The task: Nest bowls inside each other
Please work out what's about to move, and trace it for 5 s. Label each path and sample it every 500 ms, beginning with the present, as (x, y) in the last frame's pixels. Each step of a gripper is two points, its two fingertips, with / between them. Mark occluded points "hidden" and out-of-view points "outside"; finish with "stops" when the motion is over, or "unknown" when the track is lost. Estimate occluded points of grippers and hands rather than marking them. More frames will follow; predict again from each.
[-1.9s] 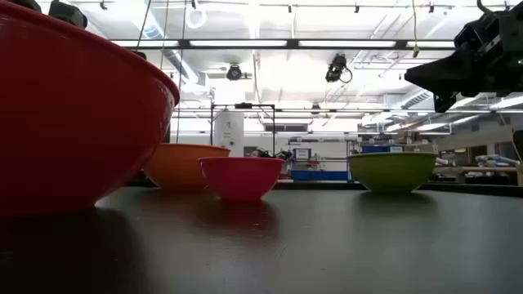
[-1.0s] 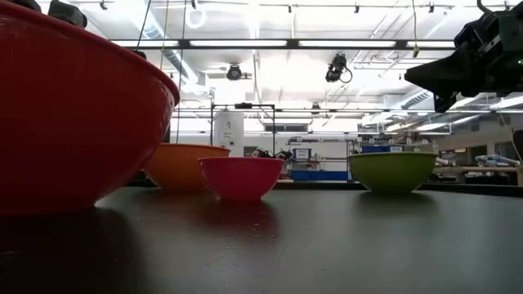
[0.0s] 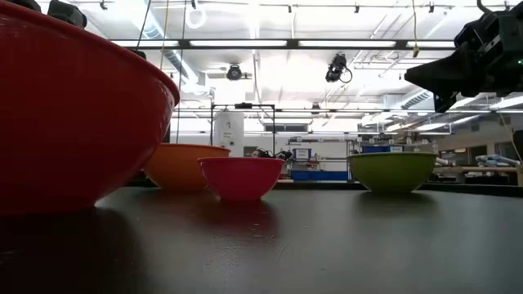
orange bowl: (185, 166) (185, 166) (185, 166) (185, 166) (185, 166) (185, 166) (185, 166) (187, 165) (201, 155) (225, 115) (219, 47)
left gripper: (145, 56)/(145, 60) (145, 56)/(145, 60) (145, 52)/(145, 56) (145, 46)/(145, 50) (147, 78)/(147, 83) (175, 99)/(165, 110) (185, 98)/(171, 110) (183, 100)/(170, 113) (180, 97)/(169, 109) (163, 77)/(158, 87) (138, 49)/(135, 58)
right gripper: (404, 78)/(407, 71) (404, 78)/(407, 71) (404, 70)/(406, 63) (395, 85)/(396, 80) (351, 111)/(348, 104) (276, 130)/(265, 123) (245, 147)/(230, 139) (232, 159)/(220, 150) (237, 147)/(233, 143) (258, 100)/(252, 96) (248, 26)/(240, 18)

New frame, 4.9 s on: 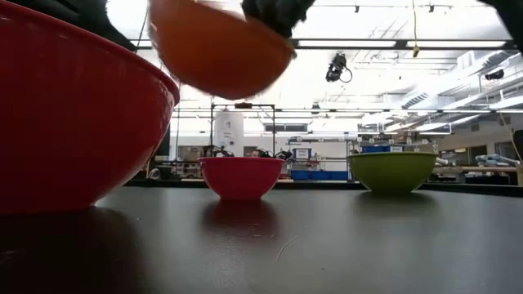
large red bowl: (72, 113) (86, 116) (101, 120) (104, 121) (102, 121) (87, 110) stops
small pink bowl: (241, 177) (253, 177) (266, 177) stops
green bowl: (392, 171) (392, 171) (392, 171) (392, 171) (392, 171) (392, 171) (392, 171) (392, 171) (315, 111) (230, 59) (137, 47)
left gripper: (137, 47)/(135, 56) (140, 57)/(136, 66) (142, 67)/(137, 76) (143, 69)/(137, 78) (146, 73)/(139, 82) (147, 75)/(141, 83) (147, 75)/(141, 83) (147, 75)/(141, 83) (157, 66)/(151, 75) (165, 59)/(159, 69) (165, 60)/(159, 69)
right gripper: (255, 24)/(246, 17) (222, 33)/(215, 23) (188, 42)/(184, 29) (266, 93)/(260, 89) (245, 129)/(242, 125) (236, 116)/(231, 107) (359, 131)/(362, 127) (373, 161)/(375, 157) (305, 99)/(307, 94) (231, 45)/(232, 39) (149, 29)/(151, 21)

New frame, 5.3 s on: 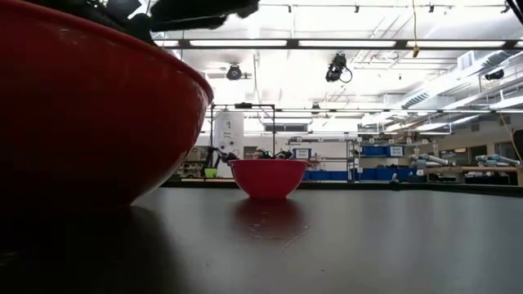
small pink bowl: (268, 177) (268, 177) (268, 177) (268, 177) (268, 177) (268, 177) (268, 177) (268, 177) (268, 177) (269, 177) (217, 98)
left gripper: (167, 62)/(160, 72) (163, 63)/(156, 72) (170, 42)/(165, 50) (172, 39)/(172, 51) (174, 37)/(180, 53) (176, 34)/(188, 55) (178, 39)/(190, 56) (180, 21)/(188, 38) (178, 28)/(186, 44) stops
right gripper: (145, 29)/(149, 20) (279, 42)/(274, 37) outside outside outside outside outside (184, 56)/(182, 49) (270, 83)/(256, 77) (299, 158)/(284, 153) (250, 105)/(245, 99)

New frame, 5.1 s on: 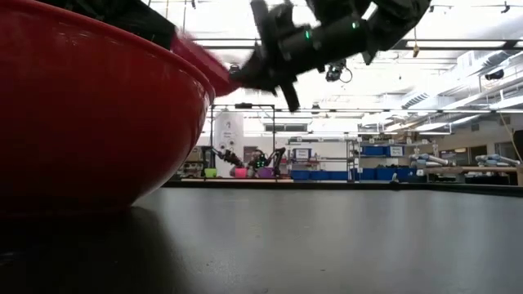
small pink bowl: (199, 72) (157, 39) hidden hidden hidden hidden hidden hidden hidden hidden hidden
left gripper: (177, 29)/(185, 46) (191, 13)/(197, 32) (198, 28)/(202, 46) (213, 22)/(214, 40) (215, 20)/(216, 39) (180, 47)/(179, 59) (137, 54)/(136, 61) (129, 61)/(129, 66) (127, 65)/(127, 70) stops
right gripper: (232, 82)/(230, 76) (182, 58)/(180, 48) (179, 79)/(171, 66) (276, 78)/(266, 63) (370, 38)/(368, 17) (383, 27)/(385, 22) (396, 34)/(399, 28) (409, 48)/(413, 41) (412, 60)/(415, 53) (409, 69)/(412, 64) (409, 69)/(412, 64)

